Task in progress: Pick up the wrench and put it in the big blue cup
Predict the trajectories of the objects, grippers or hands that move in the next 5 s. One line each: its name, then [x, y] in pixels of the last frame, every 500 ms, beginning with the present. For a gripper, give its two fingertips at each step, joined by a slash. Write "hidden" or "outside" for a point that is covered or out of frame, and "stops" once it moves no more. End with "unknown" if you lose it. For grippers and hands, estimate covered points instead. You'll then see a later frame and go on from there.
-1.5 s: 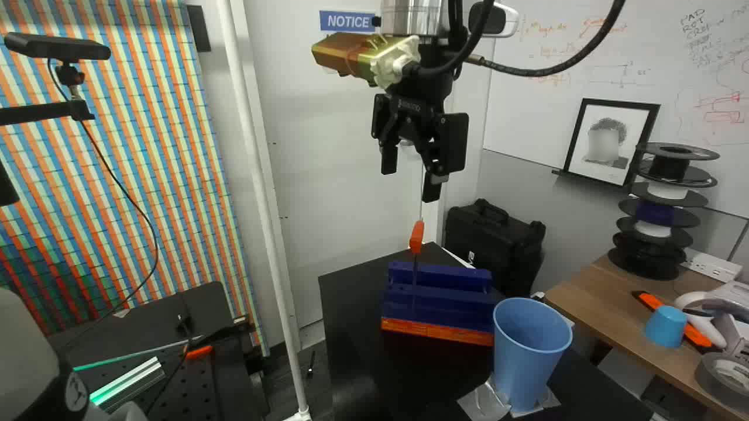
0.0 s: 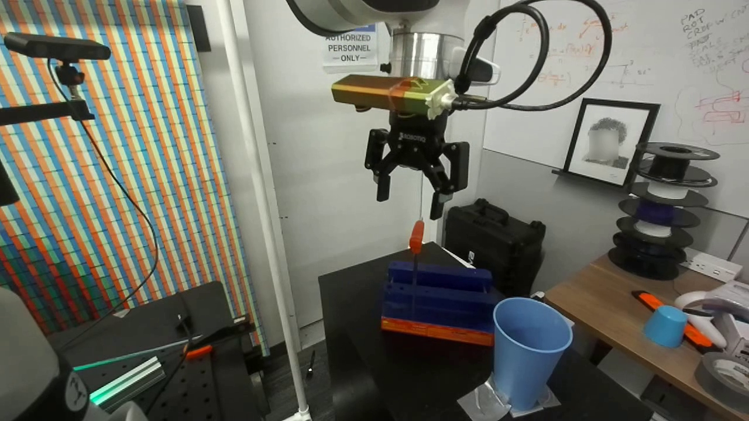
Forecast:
orange T-handle hex wrench: [415, 256] [415, 256] [417, 257] [418, 254] [422, 238] [433, 212] [445, 185] [473, 180] [519, 206] [529, 260] [537, 308]
gripper: [435, 219]/[385, 203] [456, 236]/[405, 225] [440, 254]/[409, 246] [425, 249]/[418, 248] [429, 237]/[420, 236] [432, 204]/[424, 203] [443, 168]/[434, 168] [498, 169]/[488, 170] [553, 196]/[542, 196] [556, 253]/[546, 251] [557, 317]/[544, 311]

